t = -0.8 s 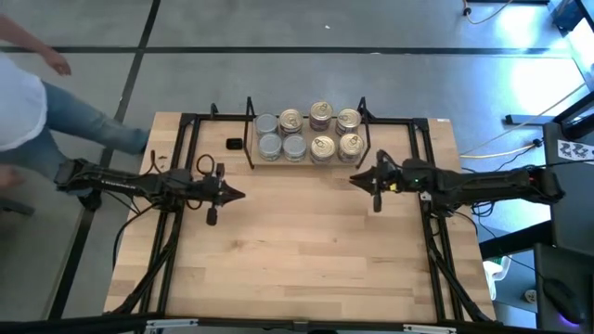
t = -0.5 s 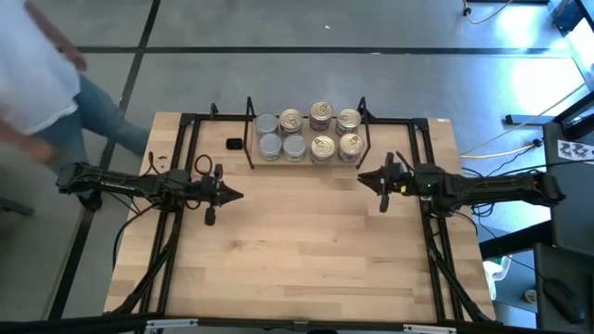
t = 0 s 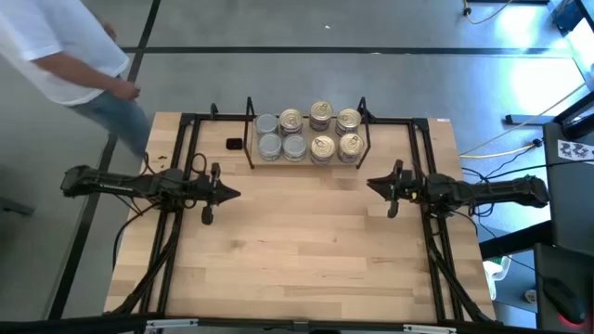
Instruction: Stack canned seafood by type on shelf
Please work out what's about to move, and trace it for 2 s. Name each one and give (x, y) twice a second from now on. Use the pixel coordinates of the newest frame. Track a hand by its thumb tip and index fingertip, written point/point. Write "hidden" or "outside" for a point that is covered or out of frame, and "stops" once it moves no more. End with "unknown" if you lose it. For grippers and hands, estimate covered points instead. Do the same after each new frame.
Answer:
passerby's left hand: (139, 89)/(136, 96) (204, 88)/(200, 97) (222, 70)/(218, 80) (240, 52)/(236, 62) (251, 42)/(247, 51)

